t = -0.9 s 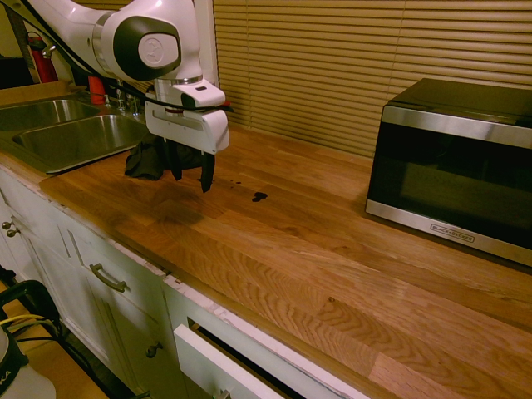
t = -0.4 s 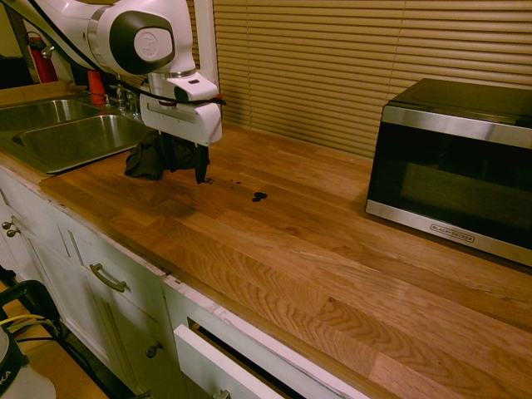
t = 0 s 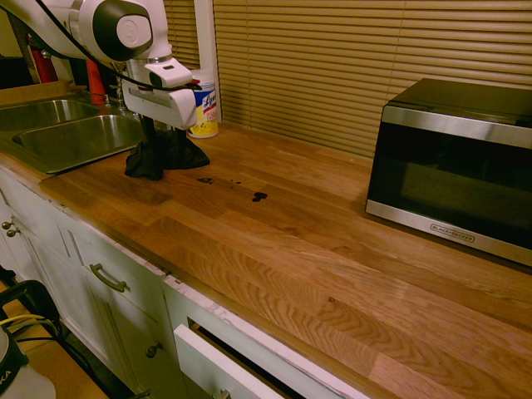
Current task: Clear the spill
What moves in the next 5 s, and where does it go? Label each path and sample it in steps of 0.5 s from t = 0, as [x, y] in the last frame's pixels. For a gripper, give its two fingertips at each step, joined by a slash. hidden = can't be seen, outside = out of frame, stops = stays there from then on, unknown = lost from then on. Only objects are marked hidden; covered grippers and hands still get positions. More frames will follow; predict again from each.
black cloth: [165, 155] [165, 155] [165, 155] [165, 155] [165, 155] [165, 155] [166, 155] [178, 158] [200, 164] [228, 174] [249, 182]
robot gripper: [155, 150]/[180, 160] [140, 137]/[164, 147] [130, 130]/[152, 139] [139, 137]/[160, 147] [149, 148]/[172, 158] [154, 152]/[173, 161] [162, 155]/[169, 159] [174, 156]/[182, 159] [197, 162]/[205, 165] [226, 170]/[235, 173] [249, 179]/[257, 182]

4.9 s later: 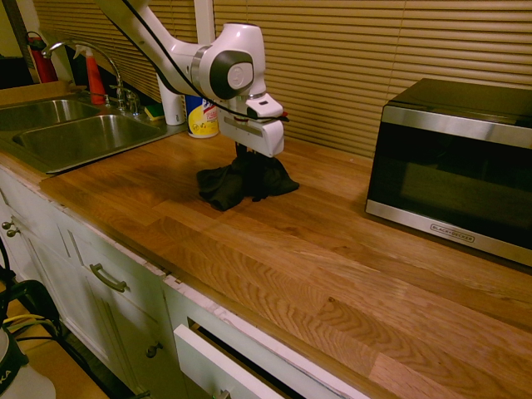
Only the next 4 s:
black cloth: [246, 180] [272, 192] [290, 199] [262, 190] [221, 176] [190, 163] [178, 156] [173, 153] [173, 153]
robot gripper: [245, 177]/[254, 180] [273, 190]/[281, 193] [292, 198]/[300, 202] [256, 188]/[264, 192] [212, 174]/[220, 177] [181, 162]/[189, 165] [170, 155]/[178, 158] [164, 148]/[174, 150] [161, 138]/[177, 142]

